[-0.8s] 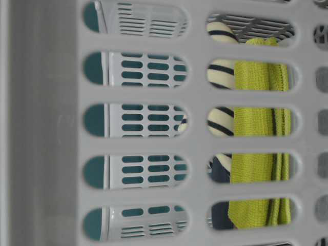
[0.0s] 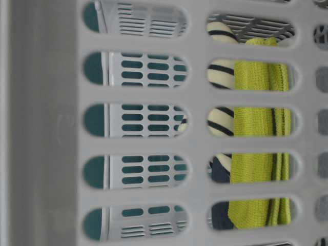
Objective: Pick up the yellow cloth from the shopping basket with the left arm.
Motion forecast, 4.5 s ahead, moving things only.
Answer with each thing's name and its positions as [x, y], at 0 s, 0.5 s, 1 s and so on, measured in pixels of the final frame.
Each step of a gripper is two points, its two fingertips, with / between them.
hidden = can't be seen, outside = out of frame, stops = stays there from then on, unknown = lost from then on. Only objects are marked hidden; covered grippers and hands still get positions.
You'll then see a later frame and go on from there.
yellow cloth: [260, 136] [260, 136] [263, 139] [178, 141] [92, 142] hidden hidden hidden hidden [67, 223]
robot gripper: outside [197, 172]/[187, 160] [283, 152]/[257, 144] [194, 150]/[177, 143] [101, 149]/[93, 143] outside outside outside outside outside

